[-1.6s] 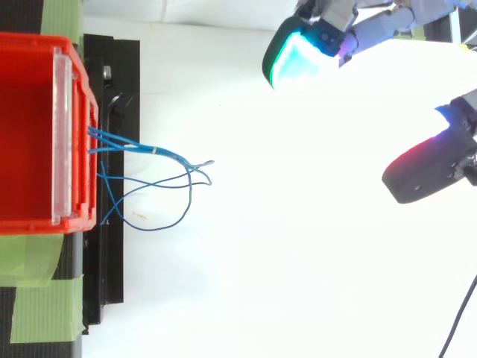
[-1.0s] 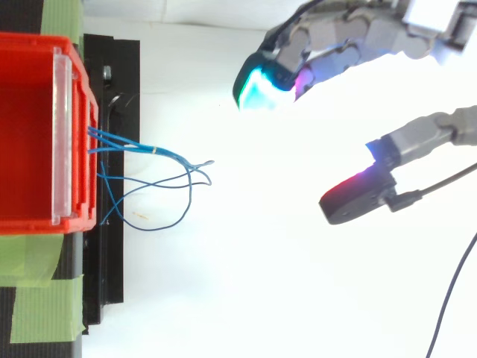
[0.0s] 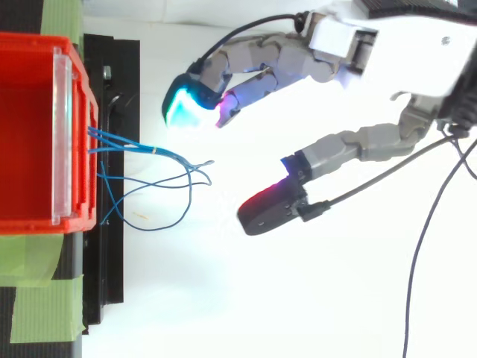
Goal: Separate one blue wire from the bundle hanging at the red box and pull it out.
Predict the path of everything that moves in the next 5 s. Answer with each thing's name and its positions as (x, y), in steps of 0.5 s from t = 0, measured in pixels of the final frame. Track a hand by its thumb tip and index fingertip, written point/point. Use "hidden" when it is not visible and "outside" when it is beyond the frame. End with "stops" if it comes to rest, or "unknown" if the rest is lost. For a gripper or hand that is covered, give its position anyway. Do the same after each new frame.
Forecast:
robot hand: (237, 203)/(183, 139) (210, 202)/(159, 144) (183, 201)/(135, 149) (174, 200)/(131, 153) (166, 212)/(130, 174) (165, 206)/(127, 180) (163, 205)/(128, 181) (153, 148)/(121, 133) (152, 161)/(126, 145) (159, 188)/(135, 171) (157, 189)/(134, 176)

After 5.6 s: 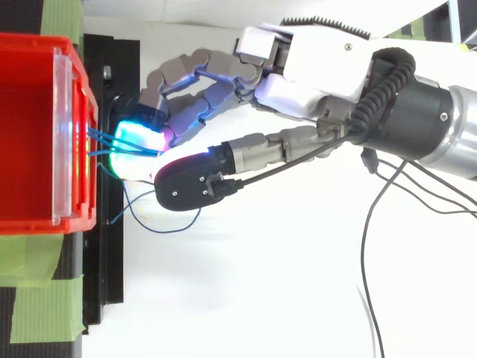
blue wire bundle: (162, 170) (165, 169) (170, 167) (180, 172) (195, 180) (204, 174) (206, 171) (209, 162) (214, 155) (217, 151) (220, 148)
robot hand: (153, 180)/(130, 174) (147, 174)/(124, 172) (142, 169)/(118, 170) (143, 172)/(122, 174) (148, 180)/(131, 183) (149, 177)/(131, 182) (154, 169)/(135, 178) (166, 157)/(148, 169) (181, 150)/(161, 160) (194, 149)/(171, 155) (206, 149)/(182, 149)

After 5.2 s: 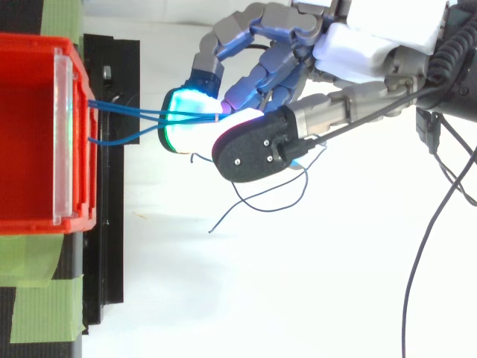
blue wire bundle: (221, 146) (221, 145) (220, 145) (220, 145) (220, 144) (221, 143) (220, 141) (220, 140) (220, 138) (221, 135) (224, 133)
robot hand: (212, 148)/(186, 147) (206, 135)/(187, 147) (205, 133)/(188, 147) (202, 125)/(188, 147) (206, 141)/(192, 146) (208, 143)/(195, 145) (208, 134)/(196, 143) (212, 143)/(199, 142) (217, 152)/(203, 140) (213, 127)/(205, 136) (209, 119)/(208, 135)

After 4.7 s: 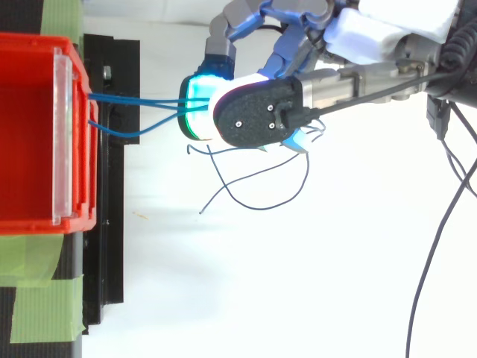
blue wire bundle: (222, 133) (224, 133) (224, 130) (220, 122) (219, 127) (221, 131) (222, 127) (220, 129) (220, 129) (222, 127) (217, 133)
robot hand: (211, 114)/(206, 134) (209, 121)/(208, 135) (211, 129)/(209, 136) (218, 145)/(208, 135) (213, 119)/(207, 135) (211, 117)/(208, 135) (224, 157)/(210, 136) (218, 135)/(211, 136) (210, 106)/(212, 136) (211, 120)/(214, 137) (217, 142)/(212, 135)

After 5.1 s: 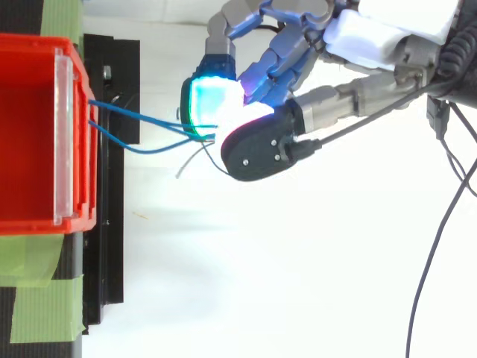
blue wire bundle: (215, 134) (221, 140) (225, 142) (226, 129) (227, 123) (226, 122) (222, 122) (223, 125) (223, 129) stops
robot hand: (218, 147)/(212, 135) (220, 159)/(212, 141) (222, 169)/(212, 146) (223, 158)/(215, 134) (223, 149)/(217, 125) (222, 145)/(218, 122) (215, 135)/(220, 120) (215, 134)/(219, 121) (215, 135)/(217, 123) (218, 144)/(216, 125) (214, 138)/(215, 126)

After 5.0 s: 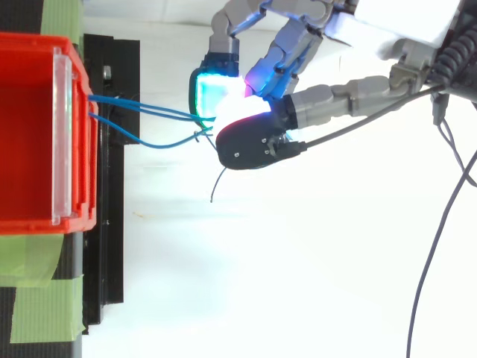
robot hand: (214, 138)/(215, 126) (216, 143)/(214, 124) (217, 145)/(212, 122) (214, 139)/(212, 123) (213, 138)/(212, 123) (212, 137)/(213, 124) (210, 127)/(215, 125) (212, 132)/(216, 126) (215, 139)/(216, 127) stops

